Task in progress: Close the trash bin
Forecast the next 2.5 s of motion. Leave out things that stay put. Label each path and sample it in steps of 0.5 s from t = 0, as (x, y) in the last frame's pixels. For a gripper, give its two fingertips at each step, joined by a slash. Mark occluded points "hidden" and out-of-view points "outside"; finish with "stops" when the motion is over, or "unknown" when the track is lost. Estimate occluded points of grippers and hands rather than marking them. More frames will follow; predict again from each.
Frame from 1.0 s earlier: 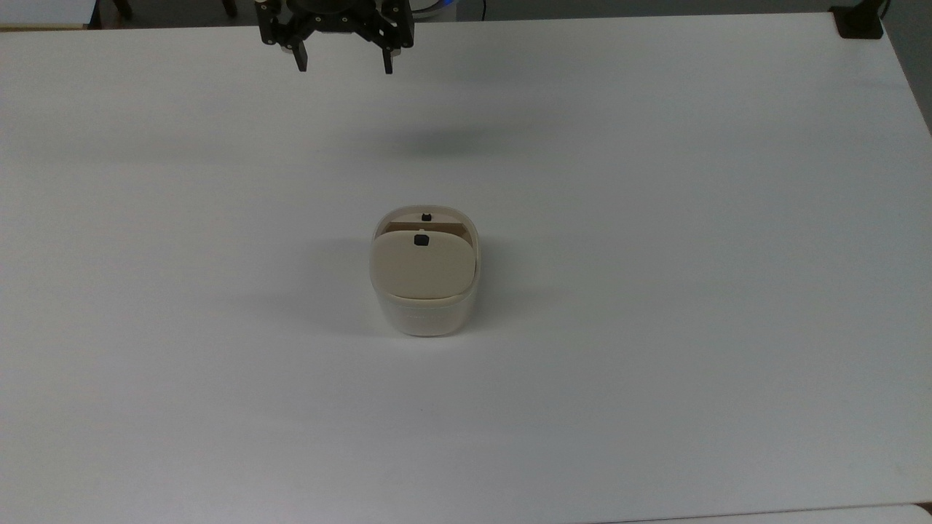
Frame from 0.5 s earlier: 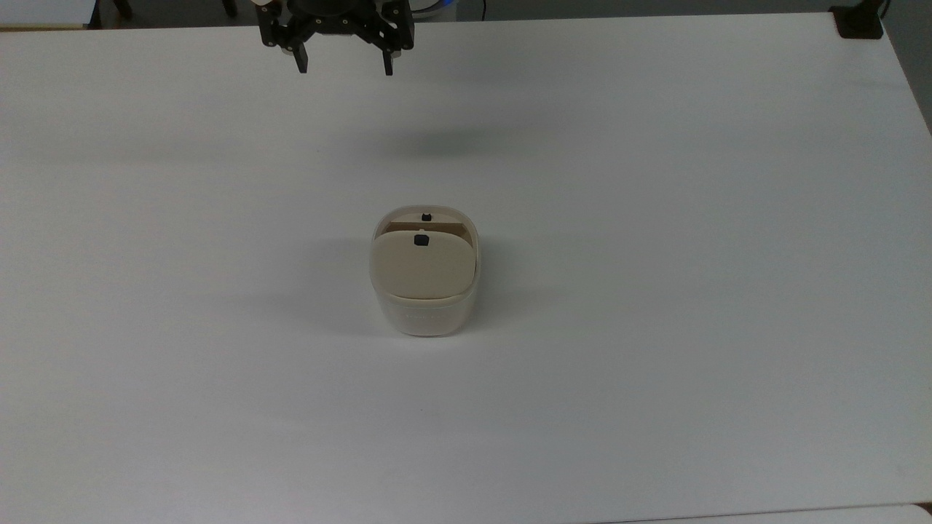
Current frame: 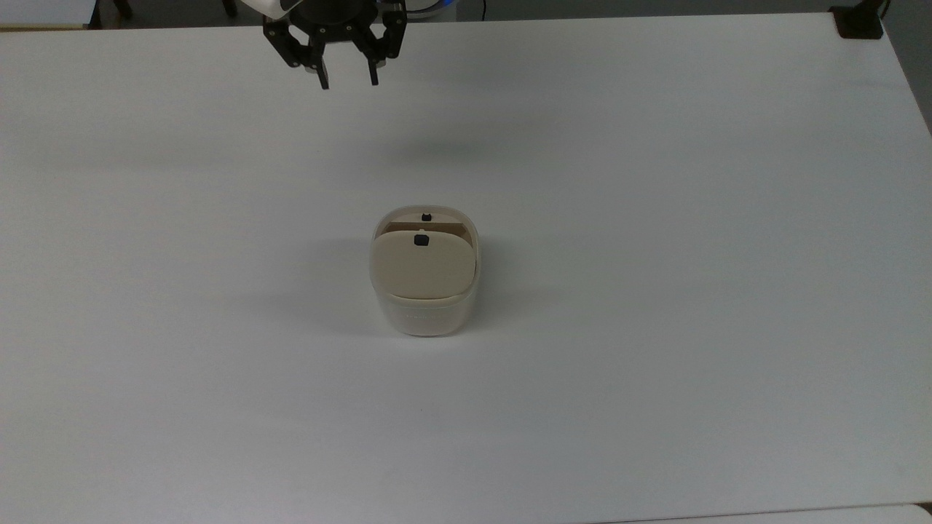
gripper: (329, 92)/(374, 88) (373, 173)/(374, 173) (427, 264)/(427, 264) (427, 254)/(428, 254) (426, 235)/(427, 235) (425, 237)/(426, 237)

